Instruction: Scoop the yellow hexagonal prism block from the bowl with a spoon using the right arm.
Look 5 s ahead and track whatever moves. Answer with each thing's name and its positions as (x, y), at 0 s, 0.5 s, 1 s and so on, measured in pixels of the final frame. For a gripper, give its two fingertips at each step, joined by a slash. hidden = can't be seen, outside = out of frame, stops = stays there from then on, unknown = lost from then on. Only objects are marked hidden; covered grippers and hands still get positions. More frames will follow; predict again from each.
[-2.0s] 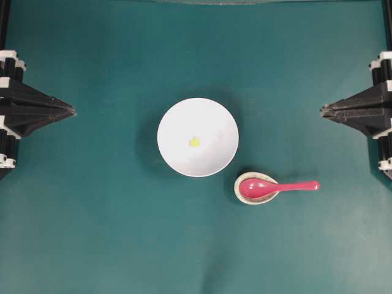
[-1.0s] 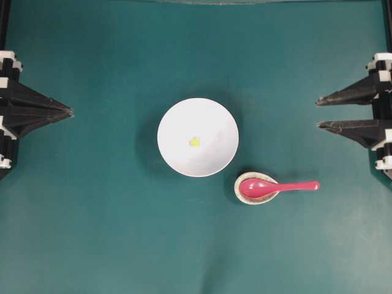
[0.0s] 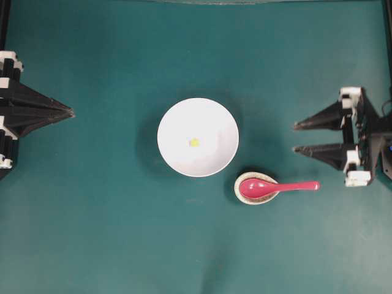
red soup spoon: (274, 187) (274, 187) (274, 187) (274, 187) (274, 187) (274, 187) (274, 187) (274, 185) (275, 176) (270, 162) (255, 143)
right gripper: (293, 127)/(293, 149) (288, 151)/(289, 172) (283, 175)/(284, 195) (284, 176)/(284, 195) (282, 176)/(282, 195) (281, 177)/(282, 194) (281, 178)/(282, 194) (281, 179)/(282, 189) (283, 169)/(284, 180) (280, 155)/(280, 166) (267, 136)/(267, 146)

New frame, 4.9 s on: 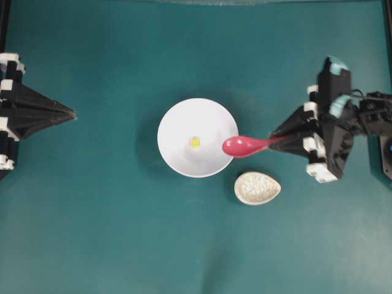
red soup spoon: (257, 144) (244, 138) (232, 135) (229, 135) (228, 136) (223, 138) (215, 136) (208, 136) (204, 137) (199, 138) (196, 138)
yellow hexagonal block: (195, 142) (195, 142) (195, 142) (195, 142) (195, 142) (195, 142) (187, 140) (180, 140) (175, 140) (183, 140) (185, 144)
right gripper: (269, 137)/(269, 147) (253, 130)/(253, 139) (241, 127)/(241, 135) (235, 127)/(235, 136) (233, 129)/(232, 137) (229, 131)/(228, 140) (223, 130)/(222, 139) (218, 130)/(217, 139) (214, 131)/(214, 140) (210, 132)/(210, 141) (208, 131)/(208, 140)

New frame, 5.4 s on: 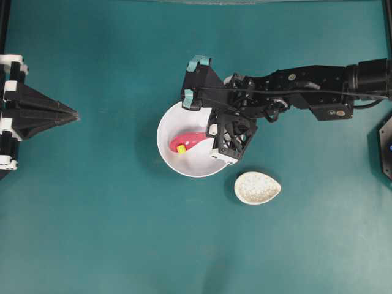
red soup spoon: (196, 139) (197, 140) (202, 135) (212, 130) (226, 129) (253, 136) (278, 161) (256, 204) (218, 234) (218, 235) (222, 232)
yellow hexagonal block: (181, 149) (186, 147) (190, 143) stops
right gripper: (207, 130)/(207, 138) (206, 130)/(207, 138) (210, 124)/(211, 133) (220, 118)/(221, 127) (233, 117)/(235, 126) (260, 124)/(262, 132) (286, 144)/(289, 150) (299, 159)/(302, 163) (293, 164)/(295, 169) (276, 177)/(277, 182) (264, 196)/(265, 204)

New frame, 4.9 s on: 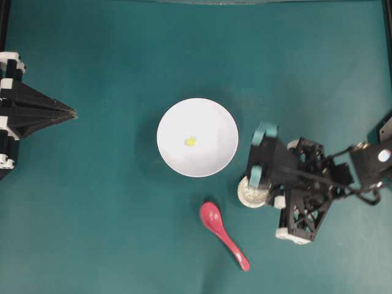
speckled cream spoon rest: (257, 188) (257, 188) (257, 188) (257, 188) (257, 188) (256, 187) (253, 187) (253, 187) (253, 189) (252, 195) (251, 194)
right gripper: (264, 197)/(265, 203) (263, 194)/(266, 205) (261, 191)/(268, 207) (260, 189)/(269, 209) (259, 190)/(267, 209) (256, 189)/(263, 209) (253, 187)/(256, 208) (253, 186)/(252, 206) (253, 184)/(250, 208) (250, 178)/(246, 216) (238, 189)/(240, 229)

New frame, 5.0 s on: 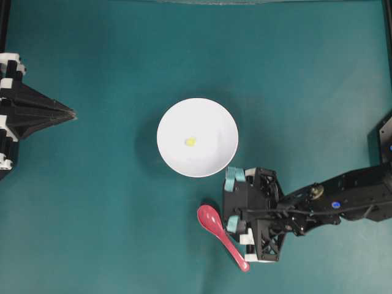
red soup spoon: (220, 233) (220, 233) (220, 233) (220, 233) (220, 233) (220, 233) (220, 233) (220, 233) (220, 233) (221, 233) (237, 218)
left gripper: (76, 113)/(76, 117) (76, 114)/(76, 118) (75, 115)/(75, 118) (75, 115)/(75, 118) (74, 115)/(74, 119) (72, 116)/(72, 120) (71, 117)/(71, 121) (69, 119)/(69, 123) (67, 122)/(67, 126) (66, 124)/(66, 128) (65, 125)/(65, 128)
right gripper: (238, 189)/(239, 228) (244, 196)/(248, 233) (248, 199)/(253, 235) (242, 193)/(248, 227) (239, 198)/(240, 228) (238, 211)/(231, 233) (237, 224)/(223, 239) (235, 232)/(220, 243) (233, 235)/(221, 244) (230, 237)/(223, 243) (246, 218)/(242, 227)

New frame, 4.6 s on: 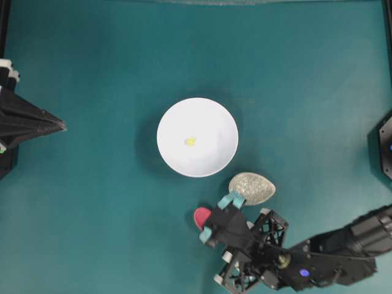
red soup spoon: (221, 235) (240, 215) (259, 198) (274, 189) (268, 192) (272, 194) (264, 191) (259, 188) (268, 189) stops
right gripper: (230, 237)/(224, 244) (249, 215)/(245, 224) (268, 194)/(265, 204) (285, 186)/(283, 196) (280, 189)/(280, 198) (282, 190)/(282, 199) (279, 187)/(279, 196) (277, 184)/(277, 194) (272, 182)/(273, 195) (254, 174)/(257, 196) (244, 172)/(250, 193)

